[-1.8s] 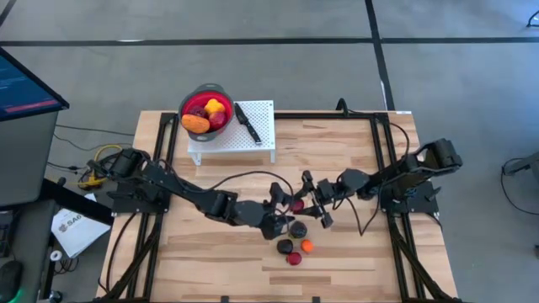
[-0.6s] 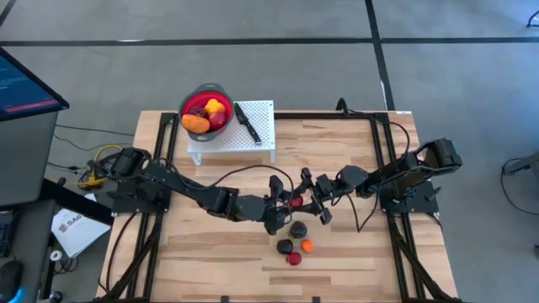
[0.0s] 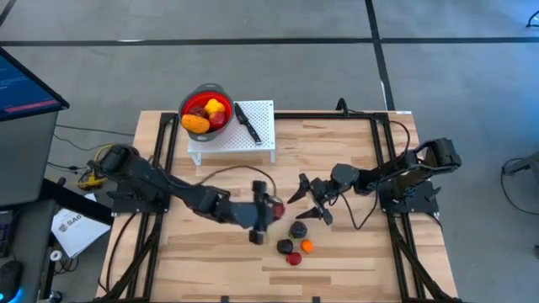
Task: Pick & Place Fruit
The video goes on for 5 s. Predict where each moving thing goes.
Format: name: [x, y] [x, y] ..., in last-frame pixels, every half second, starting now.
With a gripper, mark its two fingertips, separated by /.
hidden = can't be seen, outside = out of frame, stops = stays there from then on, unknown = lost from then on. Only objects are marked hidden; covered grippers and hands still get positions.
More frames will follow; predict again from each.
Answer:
small dark red fruit: [277, 210] [221, 130] [201, 98] [202, 97] [200, 97] [200, 99] stops
robot's left gripper: [281, 203]/[281, 215] [217, 107]/[226, 114] [197, 90]/[208, 95] [200, 92]/[210, 97] [195, 92]/[206, 96] [193, 92]/[206, 98] [207, 98]/[218, 106] [250, 182]/[251, 197] [272, 227]/[272, 244] [280, 233]/[285, 251] [283, 233]/[288, 246]
robot's right gripper: [295, 218]/[287, 204] [293, 215]/[285, 201] [291, 215]/[284, 201] [291, 216]/[284, 201] [291, 216]/[284, 201] [291, 216]/[284, 201] [290, 214]/[283, 199] [291, 209]/[286, 193] [292, 214]/[288, 198] [309, 249]/[300, 231] [315, 260]/[306, 242]

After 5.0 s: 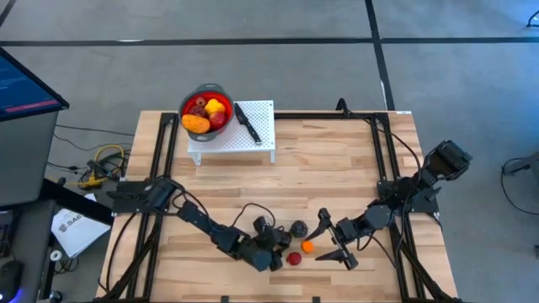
dark avocado: [284, 240] [269, 206] [228, 97] [214, 91] hidden hidden hidden hidden hidden [208, 92] [208, 92]
robot's left gripper: [283, 233]/[288, 246] [271, 199]/[277, 213] [224, 95]/[238, 102] [214, 90]/[228, 95] [205, 95]/[219, 99] [204, 95]/[218, 99] [202, 95]/[218, 100] [200, 94]/[218, 99] [200, 90]/[218, 94] [207, 91]/[224, 99] [261, 177]/[269, 195]

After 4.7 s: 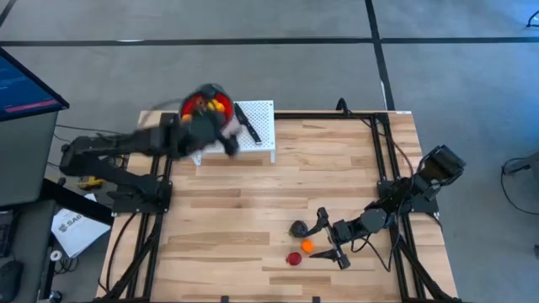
robot's left gripper: [228, 114]/[241, 127] [277, 212]/[283, 230] [293, 222]/[300, 237] [299, 215]/[305, 229] [301, 221]/[304, 232] [296, 215]/[298, 227] [295, 215]/[298, 228] [296, 212]/[299, 225] [297, 211]/[299, 227] [291, 227]/[287, 247] [288, 235]/[287, 248]
robot's right gripper: [309, 256]/[302, 238] [318, 250]/[313, 231] [330, 248]/[325, 229] [325, 247]/[321, 229] [316, 245]/[313, 228] [303, 233]/[302, 216] [296, 234]/[294, 216] [292, 232]/[289, 209] [291, 233]/[289, 216] [292, 251]/[286, 236] [293, 246]/[285, 231]

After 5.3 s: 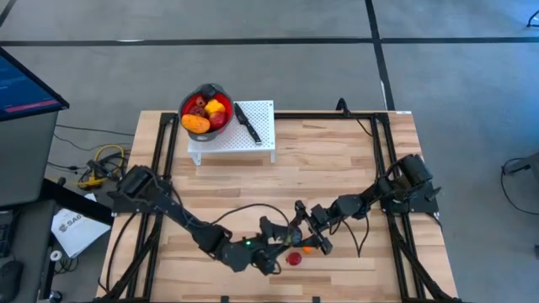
dark mangosteen with green cap: [292, 235] [292, 235] [272, 240] [235, 174] [211, 112] [207, 101] stops
robot's left gripper: [294, 229]/[293, 243] [297, 229]/[296, 243] [281, 235]/[281, 250] [243, 181]/[250, 195] [206, 102]/[219, 111] [196, 100]/[210, 106] [198, 97]/[215, 104] [186, 92]/[205, 98] [238, 154]/[247, 168] [276, 237]/[279, 255] [289, 242]/[294, 259]
robot's right gripper: [293, 246]/[284, 232] [291, 244]/[283, 230] [292, 246]/[285, 231] [292, 247]/[284, 232] [290, 246]/[282, 231] [289, 245]/[282, 230] [290, 247]/[283, 232] [286, 243]/[281, 227] [298, 241]/[292, 224] [317, 233]/[312, 215] [317, 232]/[312, 215]

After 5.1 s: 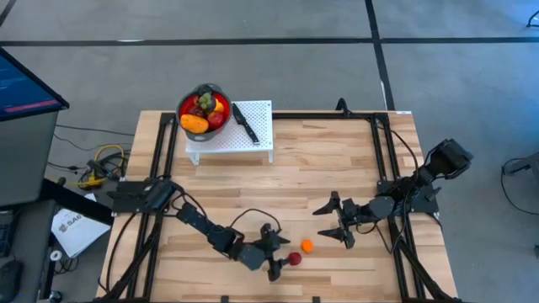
red pomegranate: [294, 258] [299, 248] [304, 250] [304, 250] [305, 249] [306, 243] [308, 236] [308, 236] [317, 241] stops
small orange: [307, 246] [312, 244] [317, 242] [317, 242] [317, 242] [318, 242] [319, 243] [320, 243] [327, 247] stops
robot's left gripper: [290, 244]/[294, 261] [291, 247]/[295, 263] [292, 248]/[295, 263] [305, 240]/[304, 260] [304, 239]/[306, 258] [299, 237]/[305, 253] [300, 233]/[304, 251] [305, 229]/[305, 248] [313, 230]/[311, 248] [314, 233]/[311, 251] [317, 235]/[314, 253]

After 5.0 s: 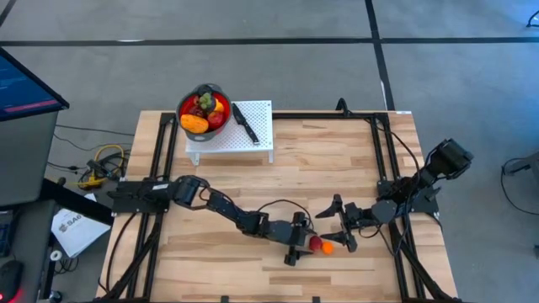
red pomegranate: [315, 243] [314, 239] [282, 187] [235, 120] hidden [208, 100] [200, 102] [192, 105] stops
robot's left gripper: [317, 235]/[314, 253] [315, 234]/[314, 247] [281, 180]/[287, 195] [223, 112]/[235, 120] [221, 101]/[232, 110] [213, 98]/[225, 106] [178, 107]/[192, 110] [187, 106]/[201, 108] [187, 103]/[203, 107] [206, 108]/[216, 116] [261, 183]/[266, 200]
robot's right gripper: [319, 235]/[315, 217] [321, 238]/[316, 220] [321, 238]/[316, 220] [320, 237]/[315, 219] [320, 236]/[315, 219] [320, 237]/[315, 219] [320, 236]/[315, 218] [320, 236]/[315, 218] [320, 236]/[315, 218] [319, 235]/[315, 217] [325, 252]/[320, 232]

